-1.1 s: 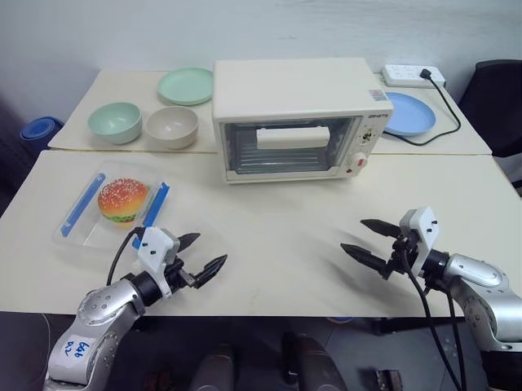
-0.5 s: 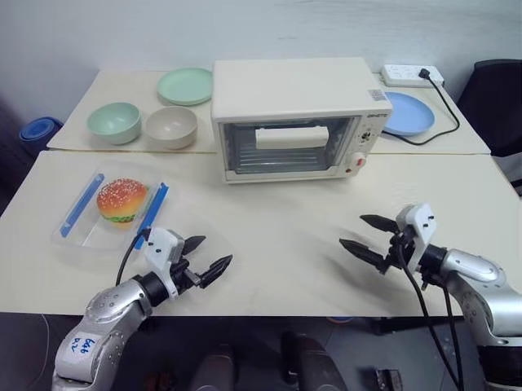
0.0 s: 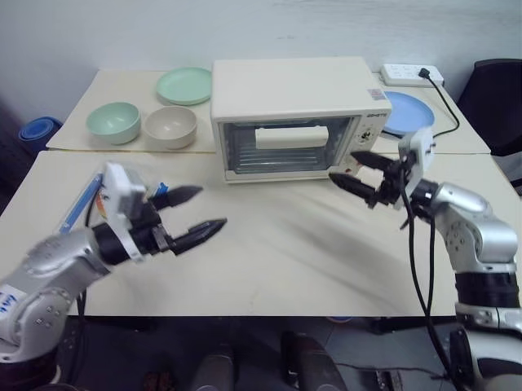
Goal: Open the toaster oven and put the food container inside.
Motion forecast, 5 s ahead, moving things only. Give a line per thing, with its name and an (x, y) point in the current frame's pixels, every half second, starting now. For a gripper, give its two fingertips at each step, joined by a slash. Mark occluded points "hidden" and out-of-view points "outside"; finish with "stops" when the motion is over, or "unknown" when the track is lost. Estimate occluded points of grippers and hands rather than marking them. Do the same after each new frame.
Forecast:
glass toaster oven door with white handle: (287, 147) (286, 151) (285, 158) (286, 164) (286, 170) (286, 174) (286, 191) (282, 209) stops
clear food container with blue clips: (114, 209) (111, 209) (109, 209) (110, 209) (110, 209) (110, 208) (111, 209) (108, 210) (112, 209) (112, 209) (107, 199)
toy hamburger: (122, 200) (119, 201) (118, 202) (118, 202) (119, 201) hidden hidden (117, 202) (120, 200) (120, 200) (115, 192)
left gripper: (203, 189)/(228, 220) (190, 146)/(216, 177) (197, 136)/(220, 161) (209, 134)/(222, 150) (220, 132)/(225, 139) (235, 154)/(239, 158) (238, 175)/(243, 182) (235, 191)/(241, 202) (138, 203)/(175, 211) (87, 235)/(91, 239) (79, 227)/(84, 231)
right gripper: (350, 153)/(329, 174) (326, 144)/(307, 170) (320, 156)/(300, 184) (318, 167)/(298, 195) (316, 179)/(296, 206) (315, 184)/(295, 212) (325, 191)/(308, 223) (338, 190)/(326, 229) (306, 186)/(304, 224) (292, 187)/(293, 223) (303, 187)/(301, 222)

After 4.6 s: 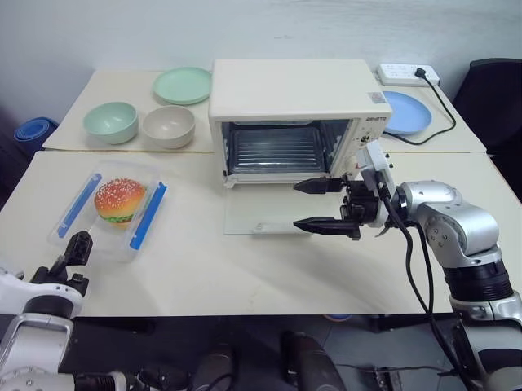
glass toaster oven door with white handle: (285, 209) (282, 209) (279, 209) (281, 209) (279, 209) (278, 209) (280, 209) (279, 209) (278, 209) (276, 210) (272, 210)
clear food container with blue clips: (112, 209) (106, 197) (100, 185) (192, 200) (264, 191) (278, 192) (282, 194) (277, 177) (276, 148) (271, 140) (267, 140)
toy hamburger: (120, 200) (113, 190) (107, 180) (198, 202) (270, 194) (285, 194) (291, 195) (284, 179) (282, 143) (279, 135) (275, 135)
left gripper: (84, 231)/(88, 235) (78, 226)/(83, 229) (73, 220)/(77, 223) (146, 198)/(149, 202) (216, 177)/(219, 180) (226, 154)/(231, 158) (226, 191)/(230, 194) (257, 203)/(259, 206) (263, 162)/(265, 165) (205, 162)/(211, 172) (169, 168)/(184, 199)
right gripper: (293, 187)/(293, 223) (306, 187)/(303, 222) (319, 187)/(313, 221) (330, 187)/(321, 221) (359, 197)/(343, 230) (355, 202)/(339, 231) (327, 227)/(322, 237) (316, 211)/(314, 215) (310, 172)/(308, 175) (323, 201)/(322, 204) (321, 237)/(320, 240)

